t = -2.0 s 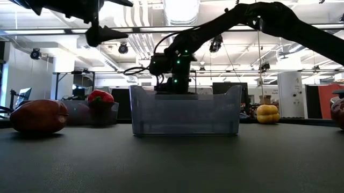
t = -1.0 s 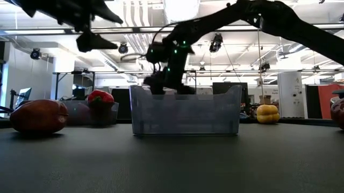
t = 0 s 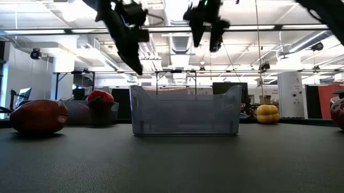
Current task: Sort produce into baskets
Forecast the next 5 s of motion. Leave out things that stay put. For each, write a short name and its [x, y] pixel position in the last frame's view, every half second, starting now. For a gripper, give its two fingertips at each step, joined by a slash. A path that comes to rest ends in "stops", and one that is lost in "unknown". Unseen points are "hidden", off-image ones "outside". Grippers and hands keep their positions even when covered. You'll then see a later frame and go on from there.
red bell pepper: hidden hidden hidden hidden hidden hidden [98, 80] [87, 87] [76, 94] [71, 100] [72, 102]
left gripper: [141, 75]/[141, 69] [148, 94]/[152, 92] [155, 112]/[161, 108] [162, 114]/[171, 110] [169, 114]/[175, 110] [129, 99]/[135, 97] [90, 85]/[96, 84] [77, 87]/[85, 90] [64, 89]/[75, 95] [66, 82]/[77, 89] [66, 92]/[76, 97]
right gripper: [196, 48]/[212, 51] [218, 38]/[239, 39] [229, 48]/[252, 47] [227, 48]/[250, 47] [225, 48]/[247, 48] [214, 45]/[235, 47] [204, 42]/[223, 46] stops

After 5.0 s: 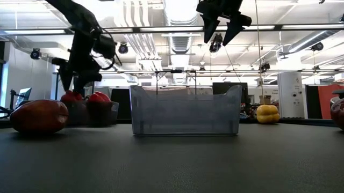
red bell pepper: [72, 102] [79, 103] stops
yellow bell pepper: [268, 114] [268, 114] [268, 114] [268, 114] [268, 114] [267, 114] [261, 114] [248, 101] [207, 60] [185, 46] [163, 70]
left gripper: [66, 92]/[76, 97] [94, 80]/[102, 80] [142, 45]/[145, 34] [155, 32]/[155, 11] [162, 12]/[153, 0] [158, 19]/[151, 0] [153, 24]/[150, 2] [145, 21]/[141, 0] [145, 23]/[140, 1] [112, 17]/[126, 0] outside
right gripper: [206, 43]/[224, 46] [206, 43]/[224, 46] [218, 63]/[234, 63] [238, 77]/[256, 75] [248, 101]/[274, 96] [251, 110]/[275, 106] [250, 116]/[272, 113] [238, 101]/[259, 102] [193, 64]/[219, 66] [169, 46]/[197, 57] [151, 74]/[173, 78]

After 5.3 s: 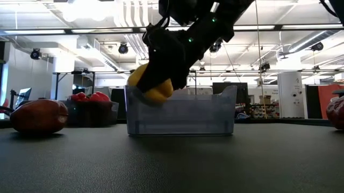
yellow bell pepper: [150, 84] [156, 94] [161, 103] [165, 108] [167, 108] [168, 108] [168, 108] [168, 108] [168, 108] [162, 108] [154, 108]
yellow bell pepper: hidden hidden hidden hidden hidden hidden hidden [339, 113] [266, 72] [216, 98] [197, 111]
left gripper: outside outside [110, 0]/[110, 0] [116, 0]/[115, 0] [134, 9]/[133, 0] [155, 29]/[158, 13] [160, 35]/[164, 18] [155, 39]/[159, 23] [152, 30]/[155, 12] [139, 28]/[140, 9] [133, 26]/[134, 10]
right gripper: [140, 91]/[159, 90] [137, 91]/[160, 92] [135, 91]/[161, 93] [154, 69]/[169, 75] [249, 49]/[250, 46] [332, 59]/[331, 50] [343, 94]/[343, 86] [331, 124]/[343, 113] [247, 74]/[285, 70] [195, 85]/[232, 88] [216, 75]/[245, 77]

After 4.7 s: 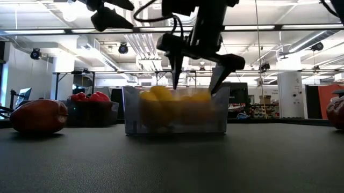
yellow bell pepper: [159, 108] [151, 108] stops
dark red apple: [340, 114] [340, 114] [340, 114] [340, 114] [334, 110] [317, 77] [334, 27] hidden hidden hidden hidden
left gripper: [134, 27]/[134, 9] [132, 26]/[133, 10] [146, 26]/[149, 8] [148, 33]/[155, 13] [150, 32]/[155, 10] [150, 22]/[146, 0] [148, 14]/[143, 0] [133, 6]/[127, 0] [102, 5]/[94, 0] [39, 39]/[57, 52] [35, 85]/[55, 94]
right gripper: [175, 90]/[211, 95] [243, 65]/[268, 64] [303, 79]/[325, 76] [325, 102]/[343, 93] [323, 112]/[340, 108] [297, 76]/[329, 81] [309, 27]/[343, 27] outside outside outside [215, 0]/[240, 28]

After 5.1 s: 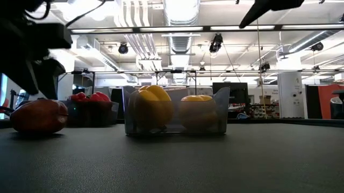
red apple: [39, 116] [56, 101] [72, 86] [89, 86] [106, 109] [98, 115] [89, 116] [102, 116] [156, 92] [235, 28] hidden
left gripper: [36, 94]/[55, 102] [53, 91]/[79, 101] [70, 88]/[103, 100] [86, 90]/[119, 98] [99, 102]/[122, 92] [61, 94]/[100, 83] [40, 90]/[87, 80] [66, 92]/[99, 82] [81, 91]/[105, 87] [70, 101]/[92, 103] [74, 90]/[92, 92]
right gripper: [215, 0]/[240, 28] [202, 1]/[229, 34] [189, 2]/[218, 41] [163, 10]/[197, 56] [117, 28]/[160, 84] [77, 68]/[135, 99] [52, 95]/[122, 107] [63, 96]/[132, 104] [121, 77]/[181, 74] [210, 24]/[258, 19] outside

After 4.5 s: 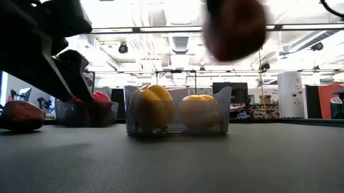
dark red oblong fruit: [21, 116] [21, 116] [21, 116] [21, 116] [21, 116] [21, 116] [58, 103] [103, 88] [131, 78] hidden hidden
left gripper: [70, 101]/[92, 103] [74, 90]/[92, 92] [78, 79]/[92, 81] [68, 83]/[80, 83] [49, 98]/[59, 95] [31, 112]/[38, 106] [60, 105]/[68, 99] [101, 93]/[111, 87] [130, 91]/[142, 85] [143, 103]/[156, 99] [144, 93]/[157, 89]
right gripper: [210, 24]/[258, 19] outside outside outside outside [203, 9]/[233, 36] [203, 9]/[234, 38] [203, 9]/[236, 39] [205, 17]/[233, 45] [207, 38]/[223, 56] [197, 60]/[203, 70]

